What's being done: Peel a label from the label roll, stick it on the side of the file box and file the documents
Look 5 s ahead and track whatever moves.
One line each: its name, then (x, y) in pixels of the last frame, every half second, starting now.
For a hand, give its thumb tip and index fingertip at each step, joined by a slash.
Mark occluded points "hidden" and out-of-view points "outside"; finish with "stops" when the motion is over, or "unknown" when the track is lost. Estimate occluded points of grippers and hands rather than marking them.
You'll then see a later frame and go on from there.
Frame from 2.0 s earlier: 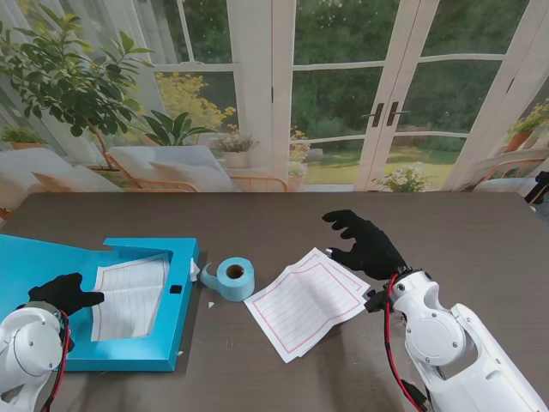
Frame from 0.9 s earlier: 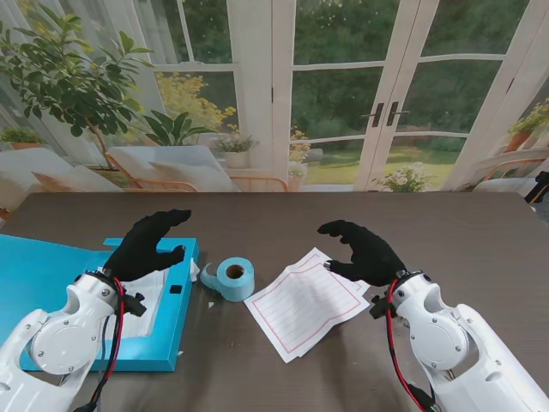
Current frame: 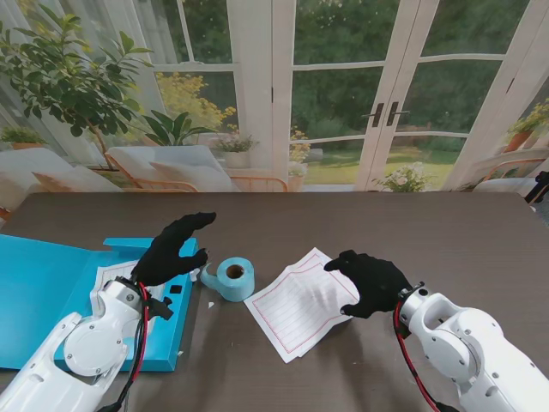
white lined paper sheet with red border: (304, 304) (304, 304) (304, 304) (304, 304) (304, 304) (304, 304) (303, 302) (300, 300) (299, 298) (298, 287) (296, 271)
left robot hand: (205, 253)/(214, 215) (203, 252)/(214, 215) (204, 253)/(215, 215) (205, 253)/(215, 216) (206, 254)/(216, 218) (207, 255)/(217, 220) (208, 255)/(218, 221) stops
right robot hand: (341, 311)/(325, 268) (340, 324)/(324, 280) (335, 330)/(322, 288) (334, 328)/(320, 286) (332, 330)/(317, 290) (330, 327)/(316, 294) (329, 320)/(315, 294) (328, 315)/(315, 296) (324, 302)/(314, 279) (326, 284)/(316, 262) (326, 263)/(316, 242)

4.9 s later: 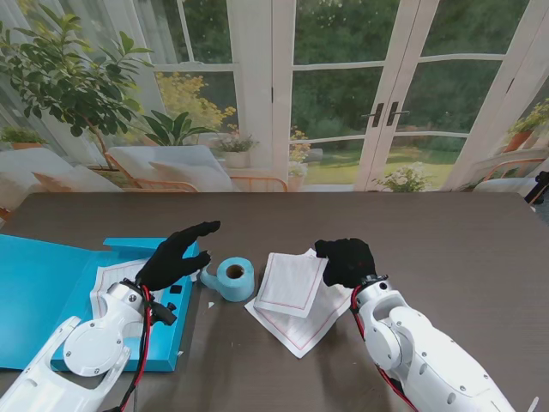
white lined paper sheet with red border: (296, 276) (294, 252) (292, 228) (280, 234) (270, 241) (268, 241) (254, 239) (205, 242) (142, 266) (121, 296) (117, 304)
left robot hand: (209, 255)/(220, 223) (220, 250)/(231, 222) (231, 244)/(243, 220) (244, 235)/(253, 218) (247, 232)/(245, 215) (244, 234)/(240, 213) (229, 233)/(223, 209) (181, 236)/(171, 212) (124, 261)/(111, 240) (106, 291)/(93, 276) (104, 302)/(88, 288)
right robot hand: (325, 268)/(316, 246) (330, 240)/(319, 220) (335, 212)/(323, 194) (326, 216)/(310, 197) (320, 224)/(302, 206) (318, 235)/(295, 208) (317, 236)/(299, 201) (320, 231)/(312, 193) (321, 235)/(313, 198) (319, 242)/(310, 206) (317, 247)/(308, 211)

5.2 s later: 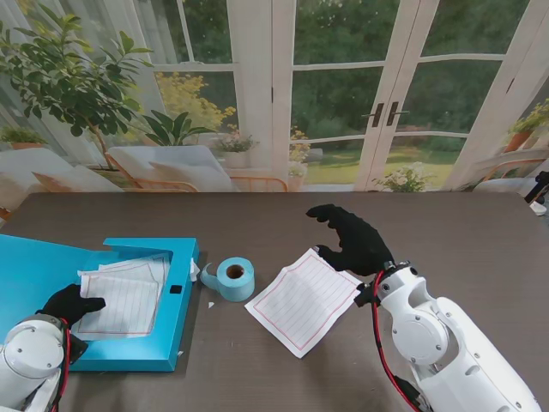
left robot hand: (105, 303)/(88, 288) (113, 296)/(90, 280) (108, 295)/(83, 279) (106, 297)/(81, 279) (128, 264)/(118, 241) (171, 246)/(175, 213) (184, 245)/(193, 211) (191, 249)/(201, 216) (198, 253)/(209, 221) stops
right robot hand: (316, 248)/(307, 213) (316, 250)/(307, 216) (316, 251)/(307, 217) (314, 254)/(306, 220) (314, 260)/(306, 226) (314, 264)/(307, 229) (322, 278)/(310, 241) (333, 297)/(313, 257) (344, 316)/(317, 272) (342, 321)/(316, 277) (336, 323)/(313, 279)

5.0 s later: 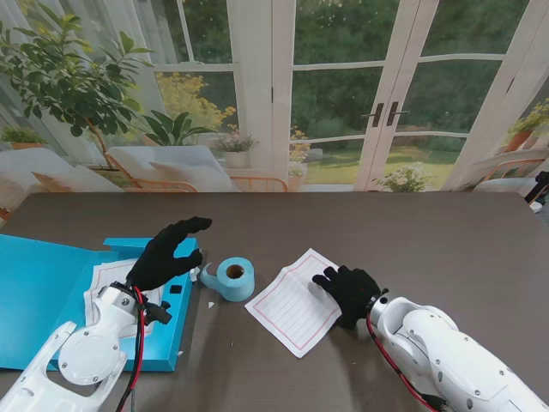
white lined paper sheet with red border: (305, 301) (297, 297) (295, 295) (293, 296) (290, 292) (291, 287) (294, 276) (293, 257) (285, 239) (277, 239) (279, 240)
left robot hand: (201, 252)/(211, 221) (198, 252)/(209, 221) (199, 252)/(210, 222) (201, 251)/(213, 224) (201, 251)/(214, 224) (204, 249)/(216, 224) (215, 250)/(227, 226) (229, 252)/(242, 229) (241, 255)/(254, 238) (246, 250)/(256, 233) (250, 255)/(251, 231)
right robot hand: (336, 323)/(313, 279) (330, 316)/(311, 283) (327, 310)/(310, 282) (321, 306)/(307, 283) (317, 293)/(307, 274) (317, 274)/(309, 257) (319, 256)/(311, 239) (318, 235)/(313, 217) (310, 213)/(307, 196) (304, 212)/(300, 195) (309, 221)/(299, 201)

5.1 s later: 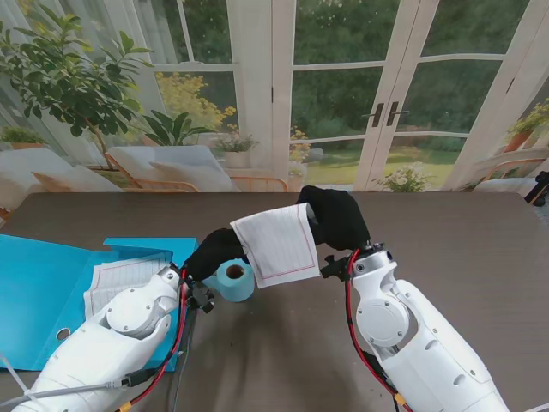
white lined paper sheet with red border: (280, 240) (274, 240) (270, 242) (261, 244) (220, 251) (164, 269) (137, 287) (129, 294) stops
left robot hand: (251, 256)/(250, 230) (246, 246)/(241, 224) (239, 243)/(234, 222) (224, 243)/(221, 222) (184, 248)/(179, 226) (129, 265)/(125, 245) (105, 283)/(100, 267) (100, 291)/(93, 276) (104, 293)/(94, 277) (107, 294)/(95, 279) (104, 296)/(91, 282)
right robot hand: (310, 222)/(298, 202) (310, 226)/(300, 204) (311, 231)/(296, 202) (311, 235)/(292, 196) (308, 230)/(299, 192) (309, 232)/(299, 193) (307, 238)/(296, 202) (307, 242)/(296, 207) (308, 244)/(297, 210) stops

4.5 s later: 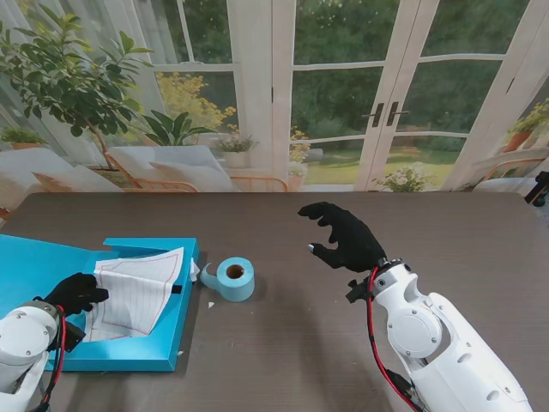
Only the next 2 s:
left robot hand: (107, 294)/(95, 279) (104, 296)/(91, 282) (100, 298)/(86, 285) (105, 291)/(94, 273) (143, 261)/(146, 226)
right robot hand: (310, 246)/(298, 213) (308, 248)/(298, 214) (307, 249)/(297, 215) (306, 250)/(296, 218) (308, 254)/(297, 225)

